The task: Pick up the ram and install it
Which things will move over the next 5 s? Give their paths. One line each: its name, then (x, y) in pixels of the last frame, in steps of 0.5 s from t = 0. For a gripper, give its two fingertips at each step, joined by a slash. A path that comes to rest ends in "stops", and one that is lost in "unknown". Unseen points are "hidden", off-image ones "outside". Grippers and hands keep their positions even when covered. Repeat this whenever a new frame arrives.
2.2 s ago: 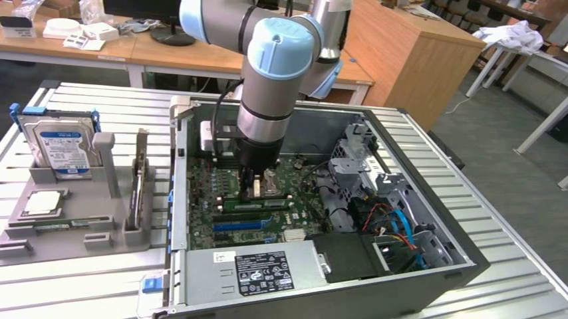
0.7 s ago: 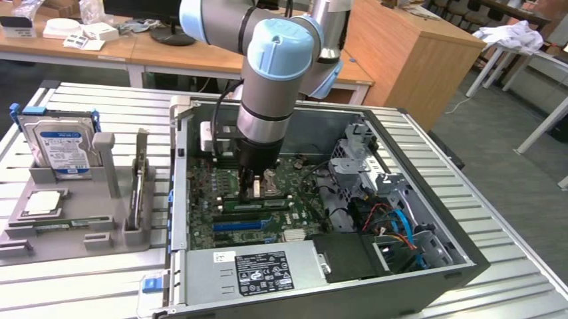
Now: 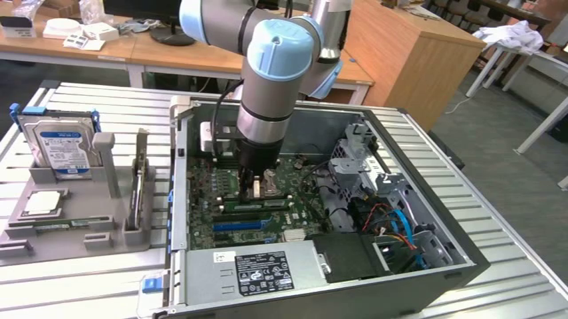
gripper: (243, 203)/(243, 204) (243, 203)/(243, 204) (243, 204)/(243, 204) (243, 203)/(243, 203) (243, 198)/(243, 199) (245, 192)/(245, 193) (246, 186)/(246, 187) (247, 181)/(247, 181) (248, 175)/(248, 175) (249, 169)/(249, 169) (250, 164)/(251, 164)

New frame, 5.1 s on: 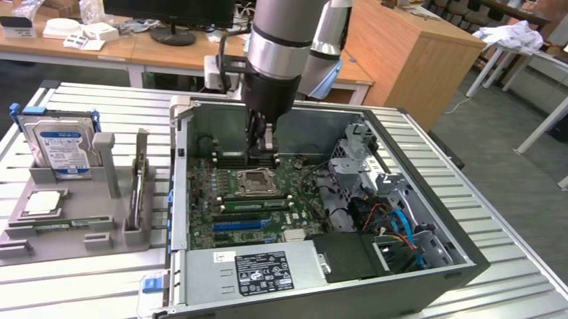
gripper: (251, 163)/(251, 163) (251, 160)/(251, 160) (251, 160)/(252, 160) (255, 160)/(255, 160) (259, 160)/(259, 160) (264, 160)/(265, 160) (269, 160)/(269, 160) (273, 160)/(273, 161) stops

